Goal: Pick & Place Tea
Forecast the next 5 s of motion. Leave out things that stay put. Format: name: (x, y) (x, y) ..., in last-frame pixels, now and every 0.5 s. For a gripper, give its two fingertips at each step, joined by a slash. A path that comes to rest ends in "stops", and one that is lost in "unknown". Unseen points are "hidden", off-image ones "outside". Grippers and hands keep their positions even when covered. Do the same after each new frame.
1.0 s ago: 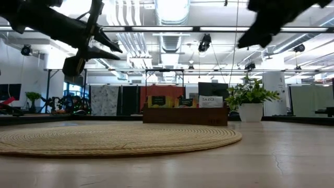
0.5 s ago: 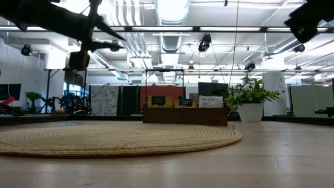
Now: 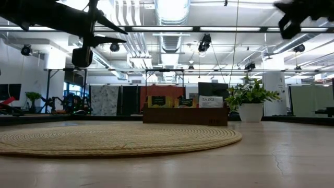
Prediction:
robot's left gripper: (127, 40)/(128, 34) (126, 42)/(128, 36) (126, 44)/(128, 38) (119, 49)/(121, 43) (97, 58)/(98, 52) (88, 42)/(86, 38) (90, 57)/(89, 54) stops
robot's right gripper: outside/(275, 5) (269, 37)/(265, 42) (271, 60)/(267, 65) (271, 60)/(267, 65) (271, 60)/(267, 65) (271, 60)/(267, 64) (271, 60)/(267, 65) (270, 61)/(267, 65) (270, 61)/(267, 65) (269, 56)/(265, 60) (283, 26)/(278, 29)

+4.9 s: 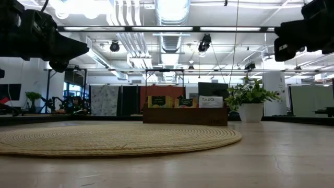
robot's right gripper: (278, 28)/(273, 31) (292, 23)/(286, 27) (291, 28)/(285, 32) stops

